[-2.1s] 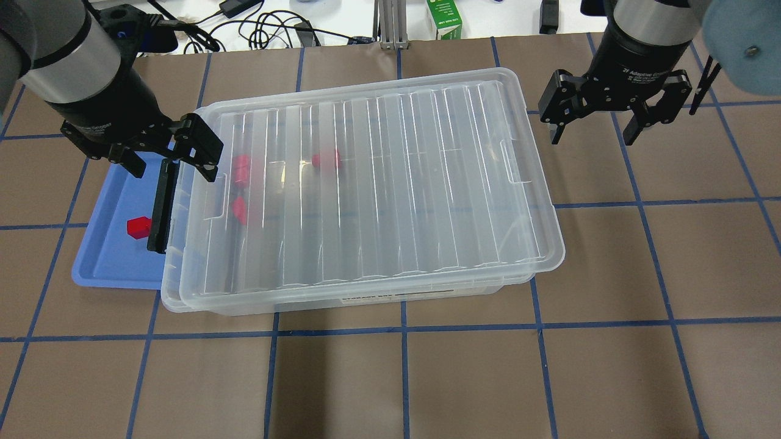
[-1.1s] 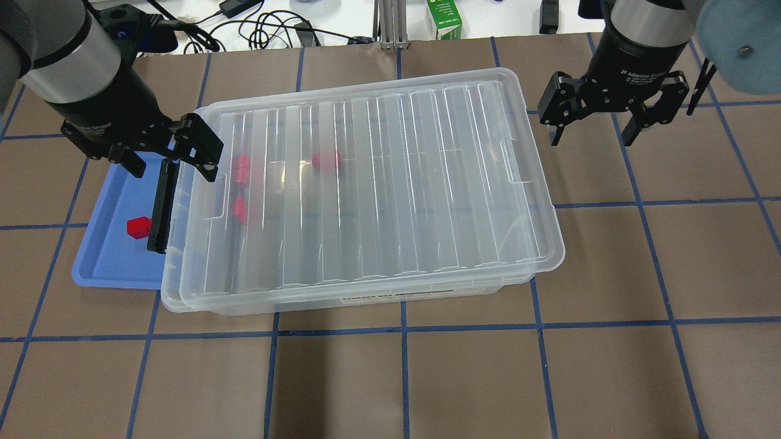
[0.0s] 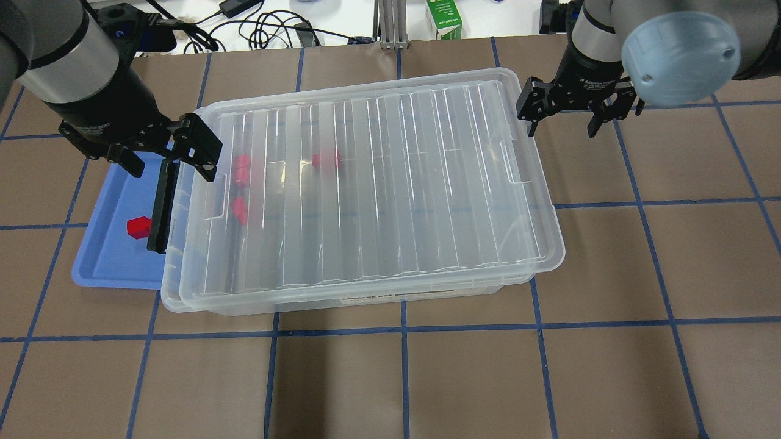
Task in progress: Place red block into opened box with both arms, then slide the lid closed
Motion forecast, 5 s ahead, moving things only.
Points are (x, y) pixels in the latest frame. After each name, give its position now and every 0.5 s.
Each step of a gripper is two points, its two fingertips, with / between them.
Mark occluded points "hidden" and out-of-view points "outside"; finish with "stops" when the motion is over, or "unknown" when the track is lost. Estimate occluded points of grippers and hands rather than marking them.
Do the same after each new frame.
clear plastic lid: (365, 187) (365, 187) (368, 186) (372, 186) (380, 185) (409, 183) (444, 181) (458, 179) (474, 177) (487, 177) (489, 177)
robot's right gripper: (531, 135)/(588, 136) (518, 139)/(570, 140) (517, 155)/(567, 154) (521, 156)/(571, 154) (533, 151)/(583, 149) (562, 145)/(614, 145) (589, 142)/(642, 141) (612, 140)/(666, 138) (631, 141)/(685, 138) (638, 142)/(692, 138) (638, 140)/(693, 136)

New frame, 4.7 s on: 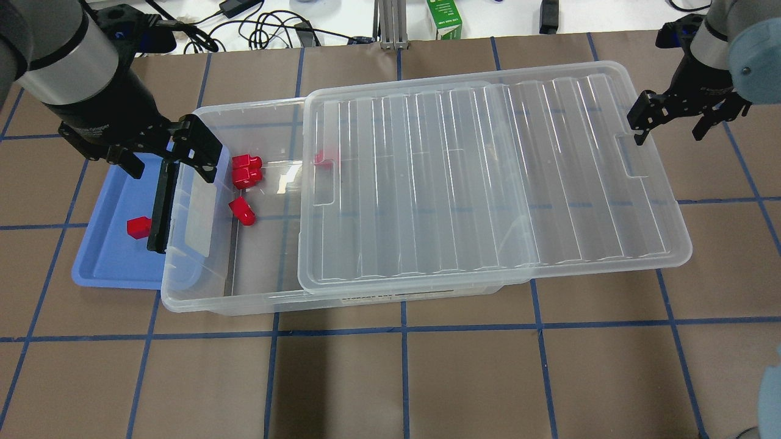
robot's left gripper: (144, 175)/(210, 178) (147, 185)/(212, 189) (149, 185)/(213, 189) (148, 178)/(210, 186) (137, 173)/(193, 189) (99, 167)/(136, 191) (90, 175)/(113, 203) (118, 195)/(136, 221) (131, 208)/(148, 232) (140, 218)/(150, 232) (135, 215)/(142, 225)
robot's right gripper: (639, 143)/(694, 138) (636, 135)/(691, 131) (641, 130)/(703, 128) (628, 135)/(690, 131) (605, 137)/(668, 134) (586, 144)/(649, 140) (587, 153)/(652, 150) stops

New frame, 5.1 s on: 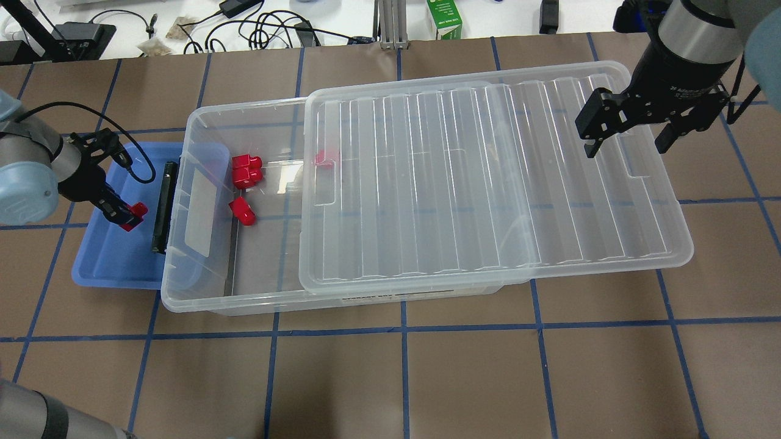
red block: (132, 216) (113, 196) (119, 188) (180, 189) (223, 192) (230, 201) (244, 218) (259, 224) (273, 229) stops
robot's left gripper: (131, 214)/(138, 223) (105, 194)/(115, 202) (134, 184)/(150, 189) (199, 186)/(217, 186) (218, 193)/(236, 192) (233, 211)/(250, 211) (236, 218)/(253, 217) (213, 196)/(258, 195) (174, 147)/(230, 145) (186, 137)/(251, 140) (147, 140)/(212, 139)
robot's right gripper: (588, 154)/(653, 151) (589, 153)/(654, 149) (594, 147)/(660, 143) (595, 146)/(661, 142) (595, 145)/(662, 141) (595, 145)/(661, 141) (595, 147)/(661, 143) (595, 148)/(661, 143) (599, 146)/(665, 142) (644, 138)/(710, 139) (667, 135)/(729, 135)

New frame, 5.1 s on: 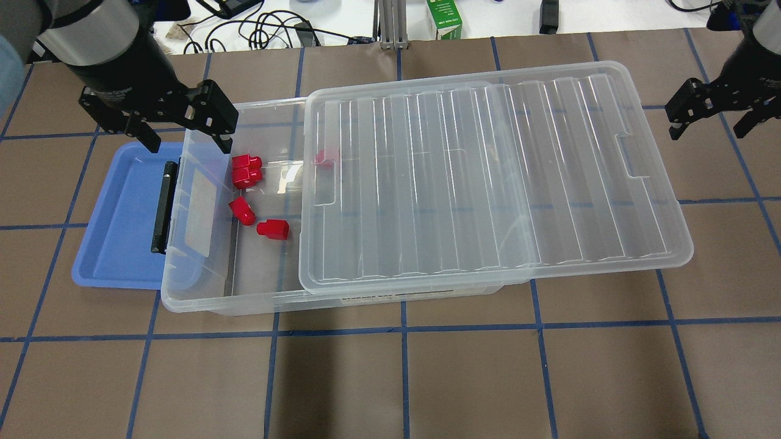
clear plastic lid: (489, 177) (489, 177) (489, 177) (489, 177) (485, 178) (475, 178) (443, 180) (407, 183) (379, 186) (362, 188) (361, 188)
robot's left gripper: (158, 146)/(223, 146) (152, 146)/(219, 147) (131, 142)/(200, 141) (114, 145)/(184, 141) (105, 146)/(175, 142) (114, 150)/(182, 145) (115, 153)/(183, 148) (134, 150)/(202, 148) (128, 144)/(197, 141) (125, 146)/(193, 142) (133, 148)/(200, 144)
robot's right gripper: (671, 136)/(732, 135) (677, 148)/(734, 146) (665, 164)/(719, 164) (662, 165)/(717, 165) (656, 167)/(710, 166) (639, 166)/(693, 165) (611, 166)/(665, 165) (574, 166)/(628, 166) (545, 169)/(598, 170) (539, 170)/(592, 171) (546, 141)/(603, 142)

